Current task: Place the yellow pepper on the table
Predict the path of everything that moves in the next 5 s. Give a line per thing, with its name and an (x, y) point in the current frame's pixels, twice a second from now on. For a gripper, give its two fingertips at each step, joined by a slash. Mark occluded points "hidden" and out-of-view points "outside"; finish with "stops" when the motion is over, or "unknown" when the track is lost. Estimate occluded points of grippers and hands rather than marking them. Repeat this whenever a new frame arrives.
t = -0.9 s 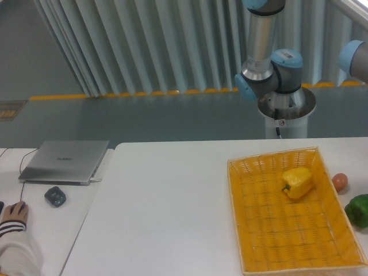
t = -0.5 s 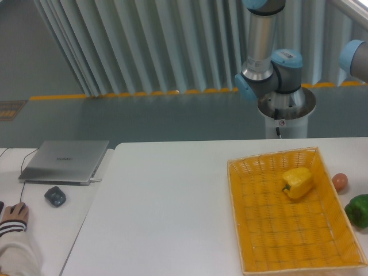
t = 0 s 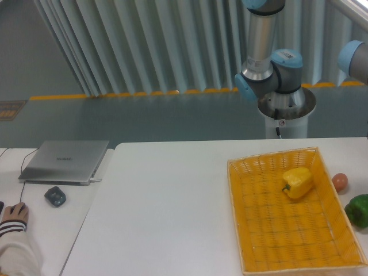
yellow bell pepper: (298, 183) (298, 183) (298, 183) (298, 183) (298, 183) (298, 183) (297, 183) (296, 183) (297, 186) (301, 186) (326, 179)
gripper: outside outside/(350, 159) (327, 178)/(303, 159) (312, 170)/(291, 153) (308, 177)/(287, 161) (307, 182)/(287, 165) (306, 186)/(286, 169) (306, 188)/(287, 172) (305, 191)/(290, 178) (303, 187)/(295, 181) (315, 178)/(307, 171)

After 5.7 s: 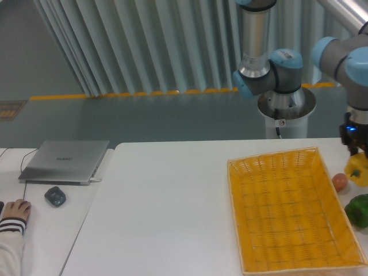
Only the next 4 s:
gripper: outside/(360, 164) outside outside outside outside outside outside/(352, 162) (358, 191)/(343, 167) (353, 193)/(340, 169)

